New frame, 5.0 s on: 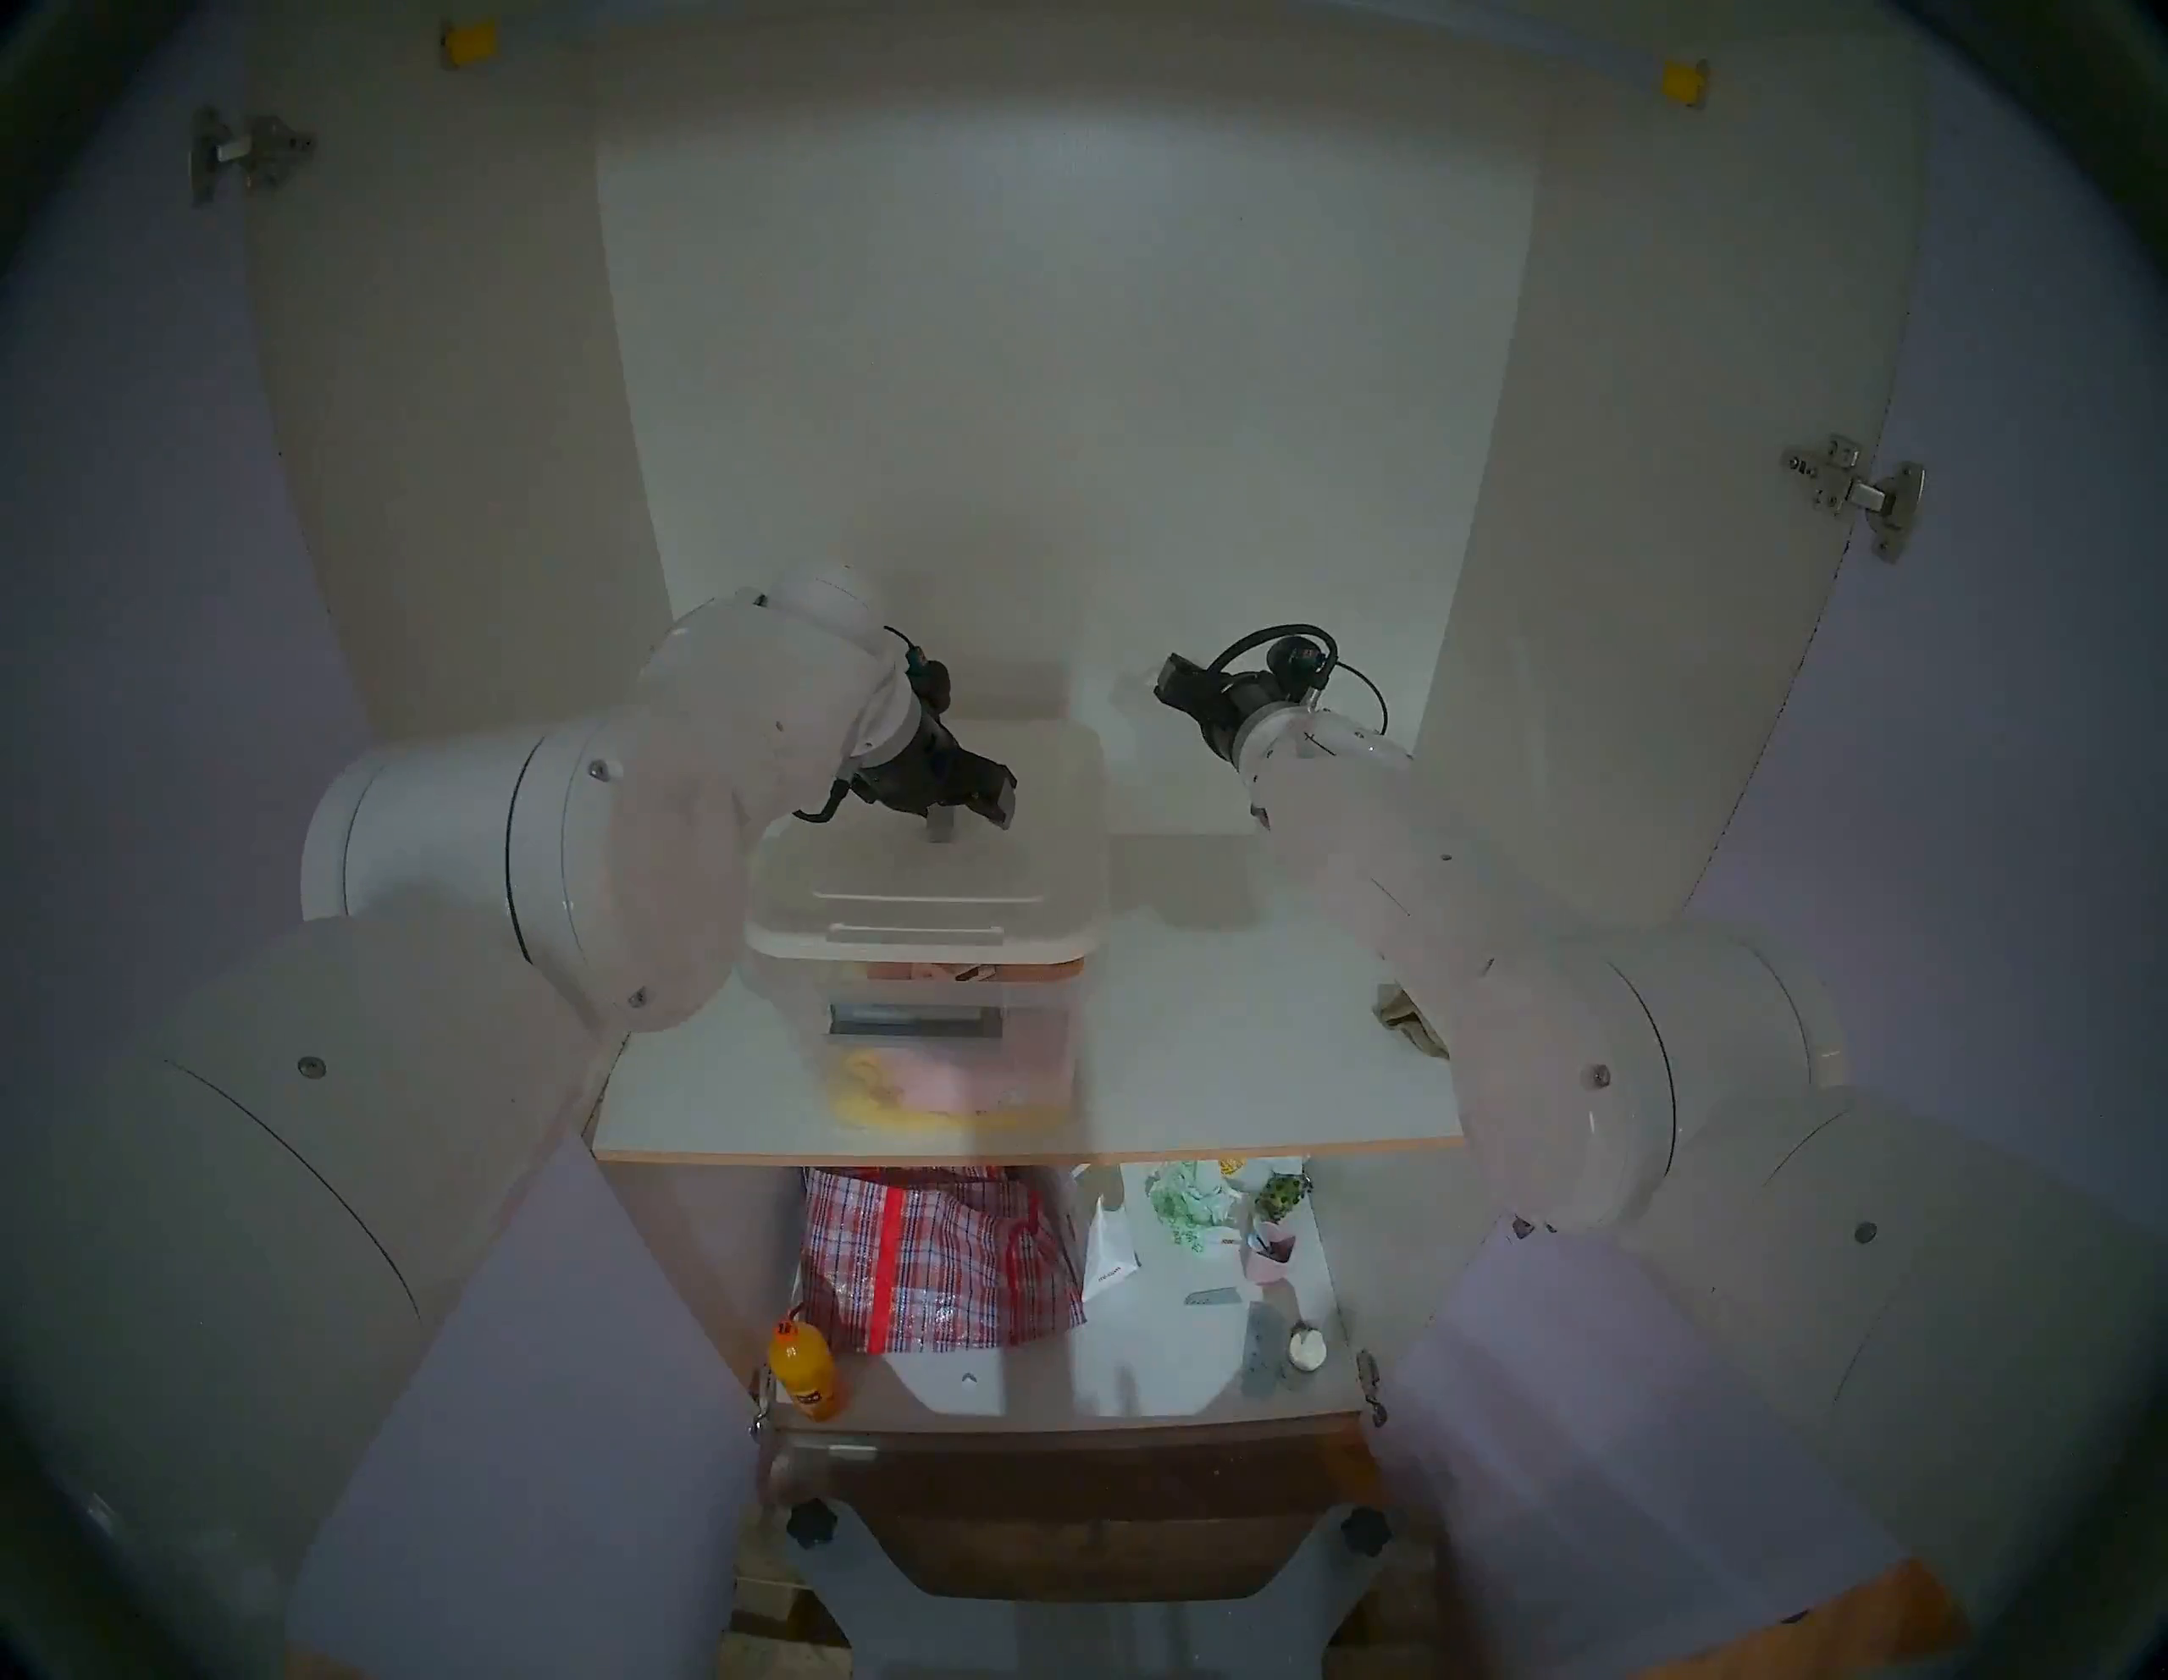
white plastic lid with grey handle: (938, 837) (938, 837) (938, 837) (928, 803) (901, 782) (898, 819) (898, 820) (918, 833) (921, 857) (934, 870) (947, 874)
robot's left gripper: (928, 812)/(1002, 823) (892, 794)/(966, 816) (948, 804)/(962, 808) (926, 754)/(940, 757) (898, 737)/(911, 739) (897, 793)/(910, 793) (893, 783)/(905, 782) (909, 795)/(920, 793) (913, 831)/(923, 829) (959, 814)/(970, 815) (927, 844)/(938, 847)

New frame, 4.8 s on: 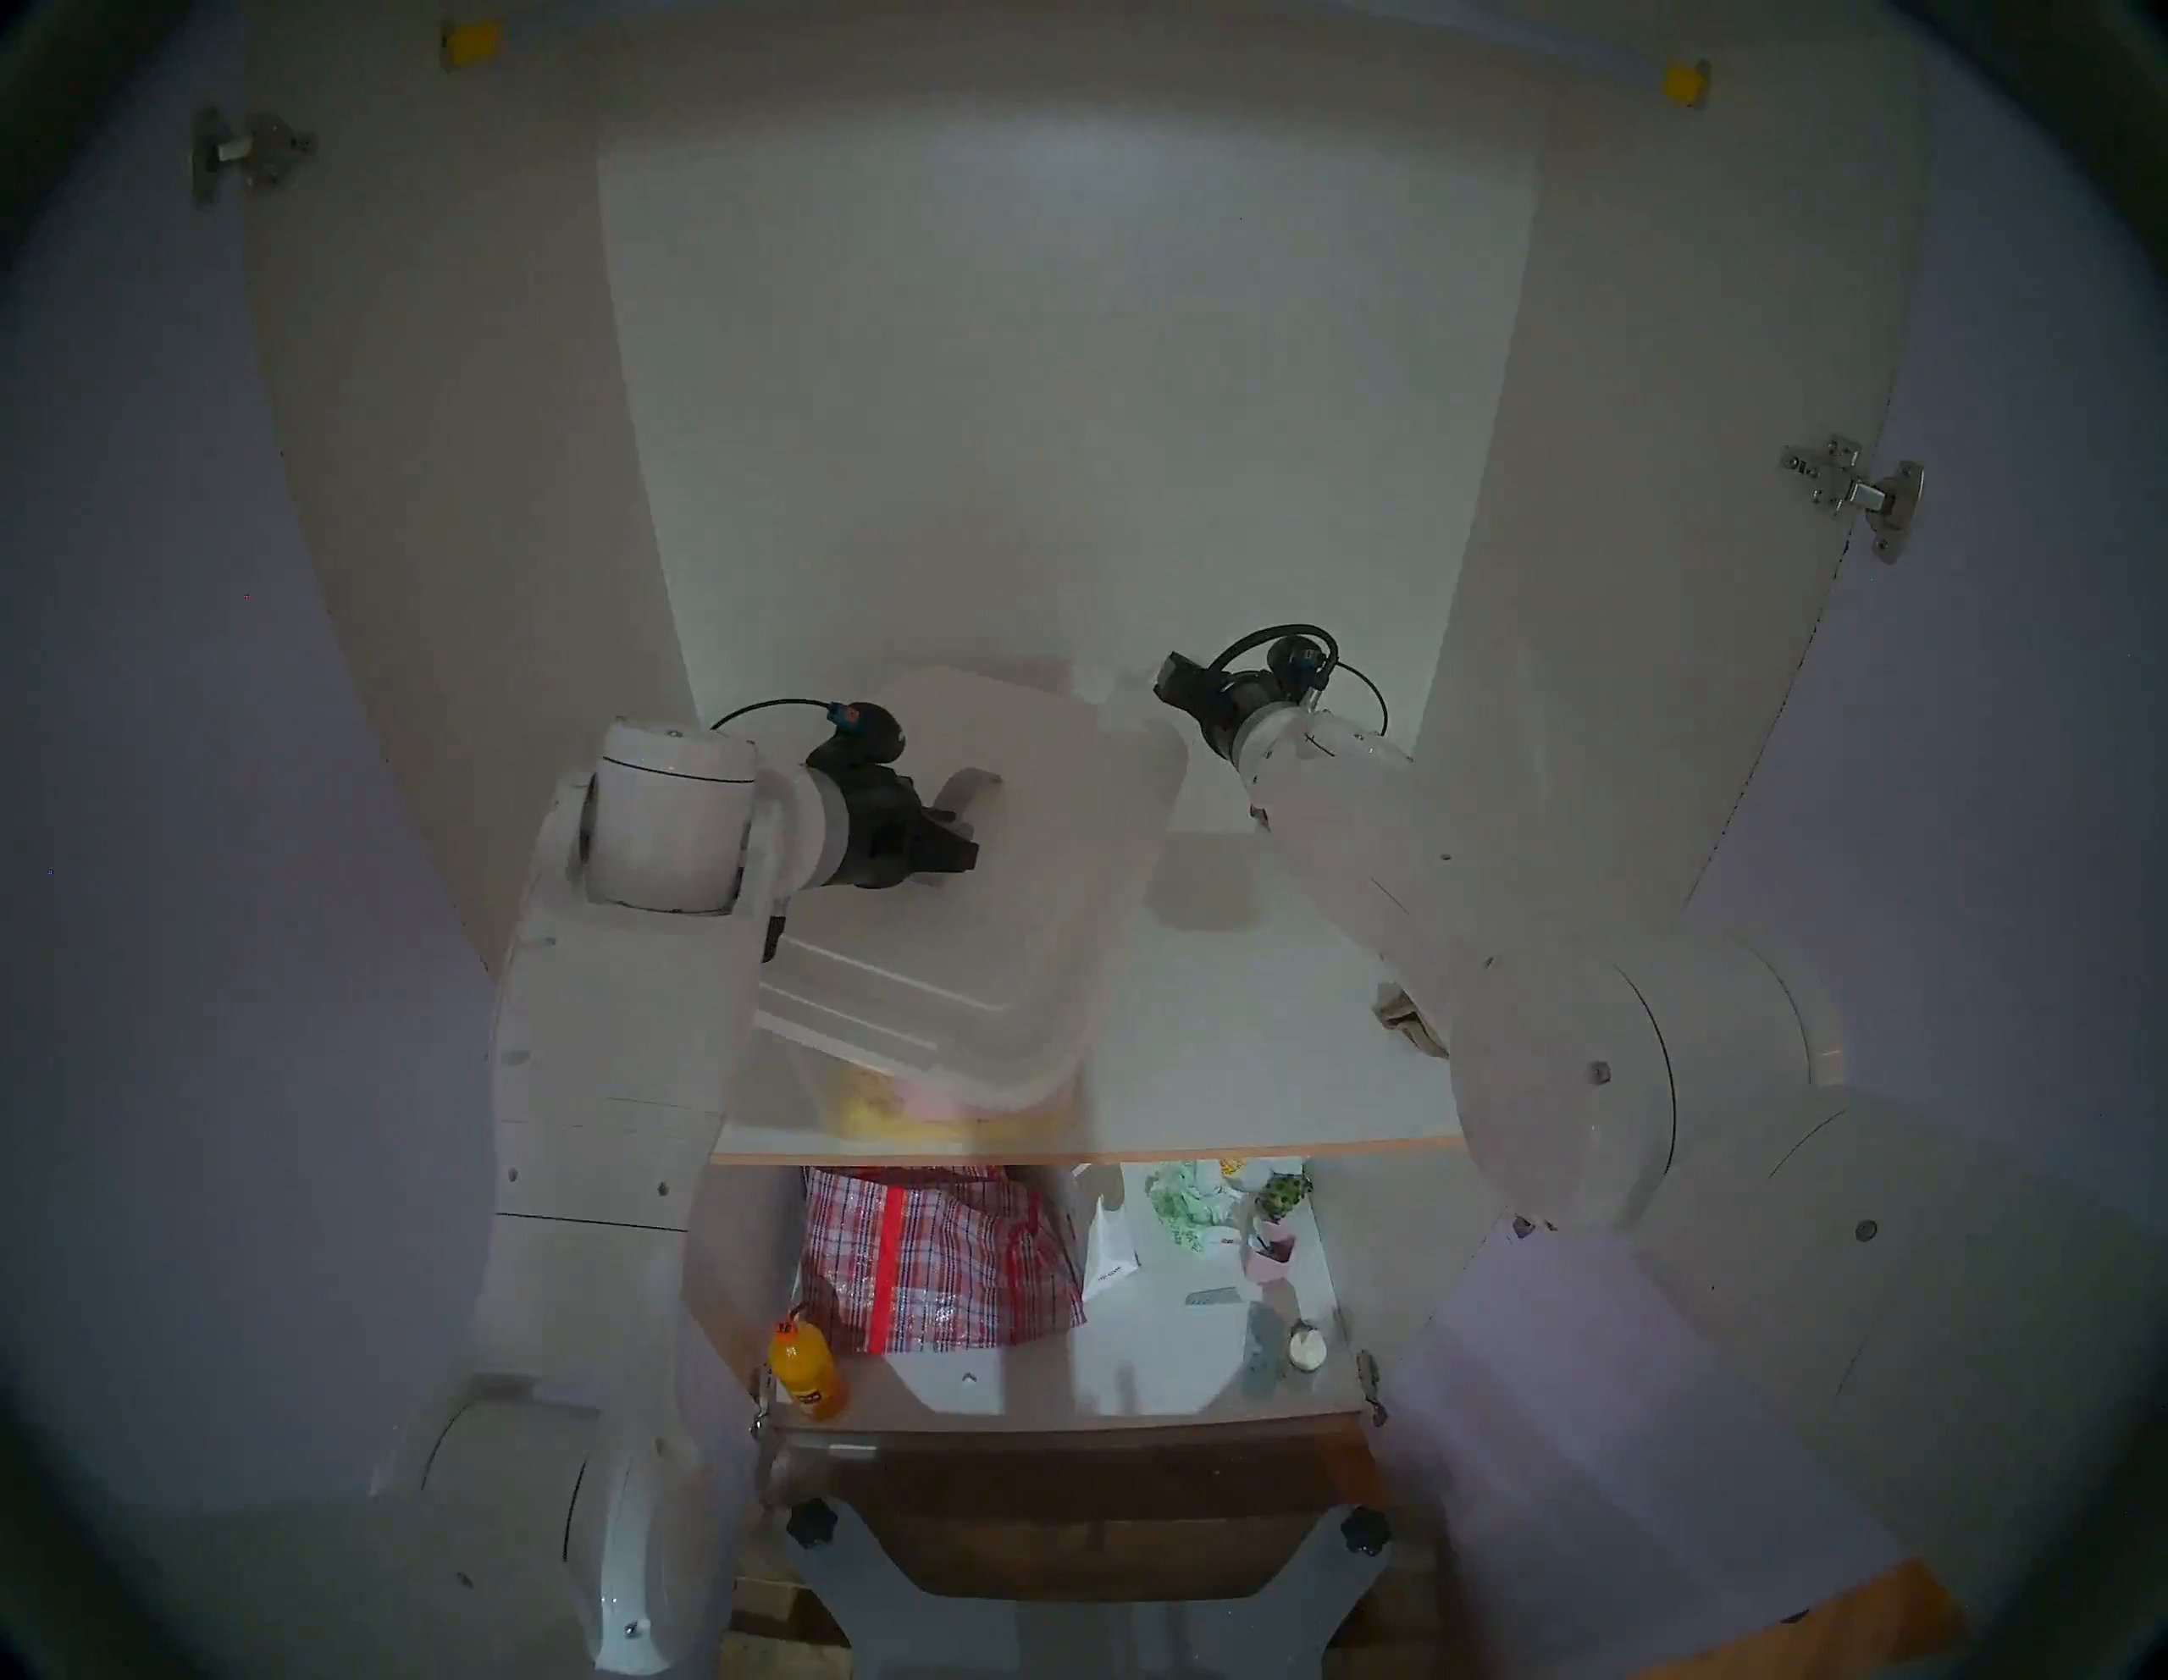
robot's left gripper: (952, 830)/(963, 833) (945, 797)/(958, 801) (931, 809)/(944, 811) (897, 816)/(910, 817) (927, 810)/(939, 810) (933, 836)/(945, 835) (935, 853)/(947, 852) (929, 837)/(940, 836) (916, 834)/(928, 834) (927, 823)/(938, 823) (945, 846)/(955, 846)

